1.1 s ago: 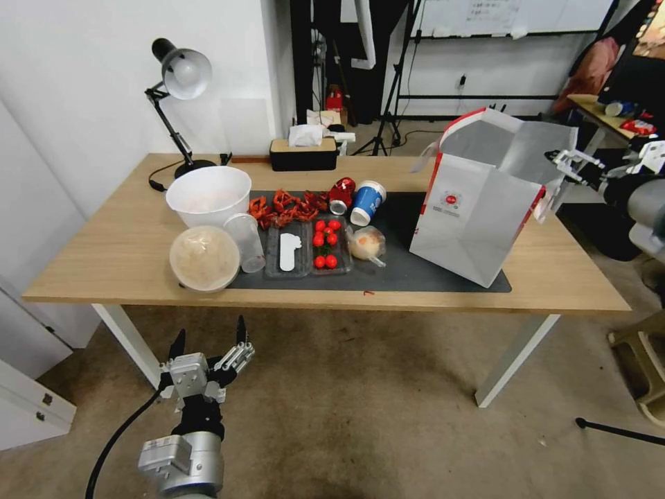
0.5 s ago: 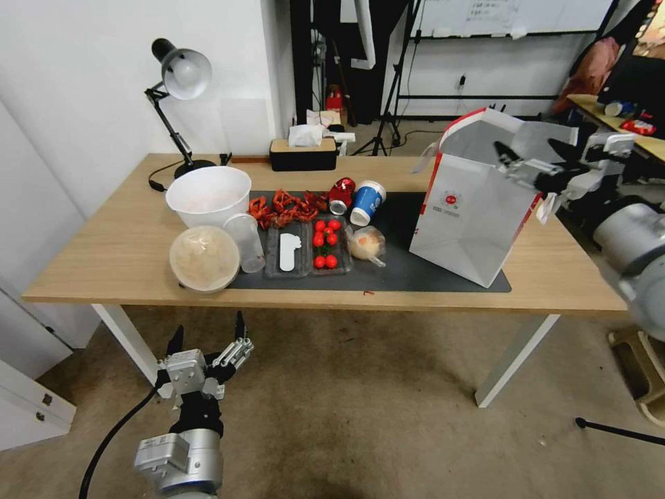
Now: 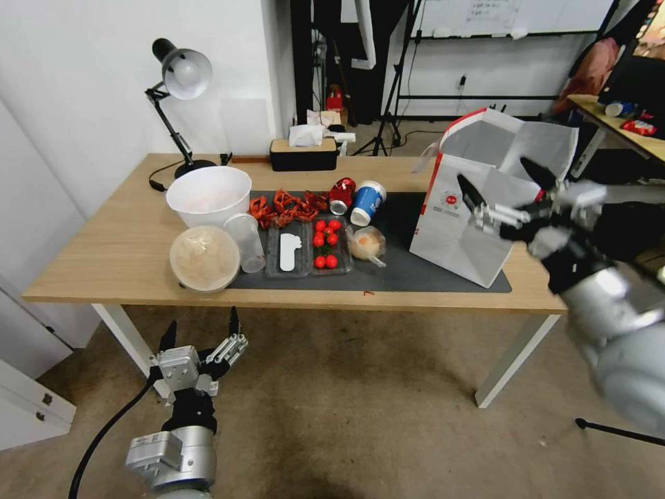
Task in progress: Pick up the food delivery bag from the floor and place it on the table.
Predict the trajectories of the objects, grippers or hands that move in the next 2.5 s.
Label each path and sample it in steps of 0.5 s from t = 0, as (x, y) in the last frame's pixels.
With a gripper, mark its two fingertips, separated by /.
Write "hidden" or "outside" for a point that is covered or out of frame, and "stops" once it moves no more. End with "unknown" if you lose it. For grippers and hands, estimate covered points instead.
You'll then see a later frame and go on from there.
robot's right gripper: (526, 169)/(464, 184) (548, 267)/(482, 269) (520, 308)/(459, 305) (504, 320)/(445, 317) stops

